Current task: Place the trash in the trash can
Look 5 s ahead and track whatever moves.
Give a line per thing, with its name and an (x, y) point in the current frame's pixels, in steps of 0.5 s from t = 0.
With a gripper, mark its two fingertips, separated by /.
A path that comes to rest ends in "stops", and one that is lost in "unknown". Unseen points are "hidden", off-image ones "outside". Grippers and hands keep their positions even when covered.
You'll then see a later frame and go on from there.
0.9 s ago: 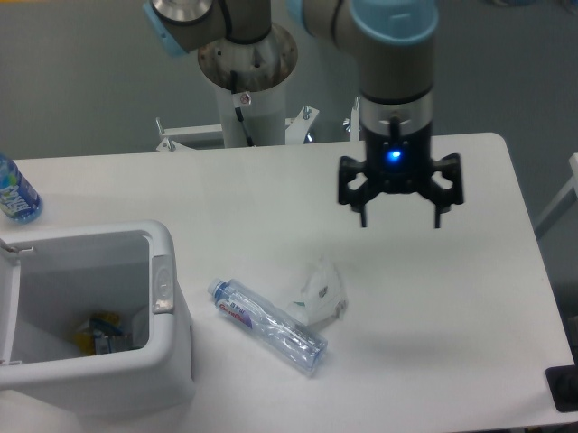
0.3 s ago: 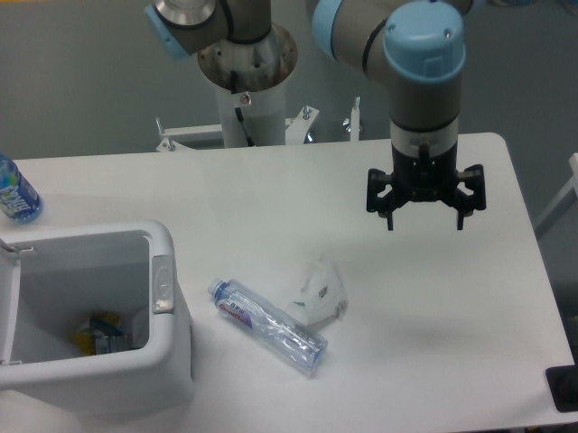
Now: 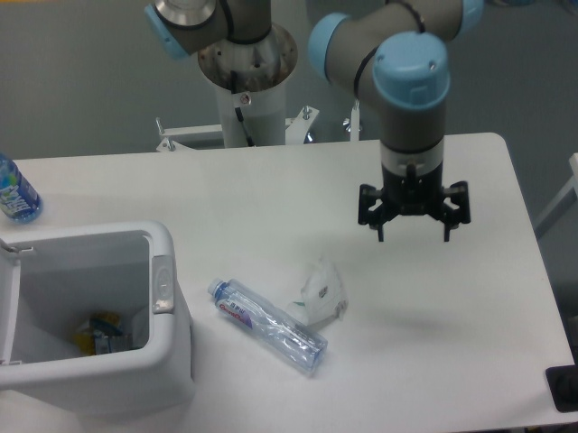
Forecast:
crumpled white plastic wrapper: (321, 293) (321, 293) (321, 293) (322, 297) (323, 301) (307, 296) (169, 289) (89, 306) (135, 345) stops
gripper: (444, 235)/(384, 235) (391, 265)/(337, 259) (343, 286)/(296, 272) (322, 289)/(310, 286) (337, 277)/(337, 277) (333, 272)/(333, 272) (201, 255)/(201, 255) (105, 246)/(41, 229) (218, 248)/(141, 243) (342, 275)/(296, 302) (342, 308)/(303, 337)

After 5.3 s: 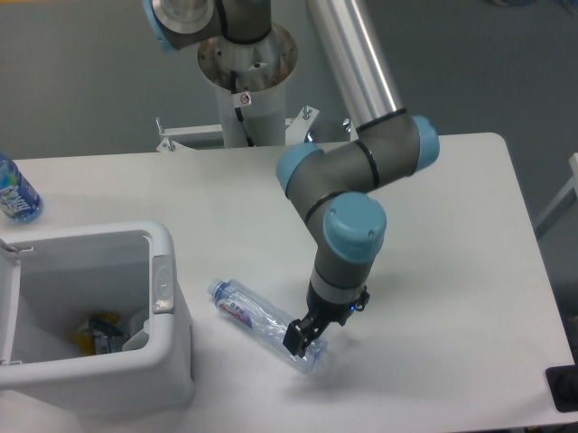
clear plastic bottle: (269, 326) (269, 326) (270, 325) (275, 319) (279, 316) (294, 312) (314, 302) (255, 289) (132, 295) (96, 306) (118, 300)
gripper: (339, 323)/(302, 352) (334, 331)/(297, 360) (320, 337)/(282, 365) (314, 341)/(287, 361) (315, 339)/(290, 358) (329, 332)/(299, 351) (393, 317)/(351, 340) (324, 294)/(264, 310) (136, 318)/(65, 323) (133, 317)/(31, 322) (335, 290)/(250, 316)

